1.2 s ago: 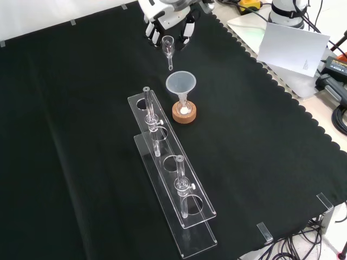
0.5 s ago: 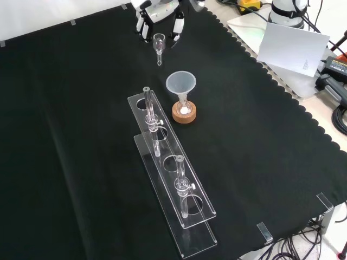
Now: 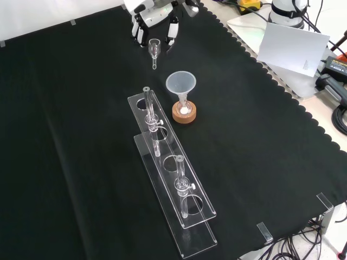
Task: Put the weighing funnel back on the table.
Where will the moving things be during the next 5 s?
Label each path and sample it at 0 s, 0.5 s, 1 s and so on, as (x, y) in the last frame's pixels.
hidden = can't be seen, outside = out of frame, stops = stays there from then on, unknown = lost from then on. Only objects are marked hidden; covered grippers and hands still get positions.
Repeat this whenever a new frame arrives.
glass weighing funnel: (155, 51) (147, 48) (141, 60) (138, 81) (135, 90) (133, 97) (133, 100) (133, 101) (134, 101) (133, 101) (131, 101)
robot's hand: (154, 48) (147, 44) (141, 57) (138, 78) (135, 89) (133, 95) (133, 97) (133, 99) (134, 100) (135, 98) (130, 100)

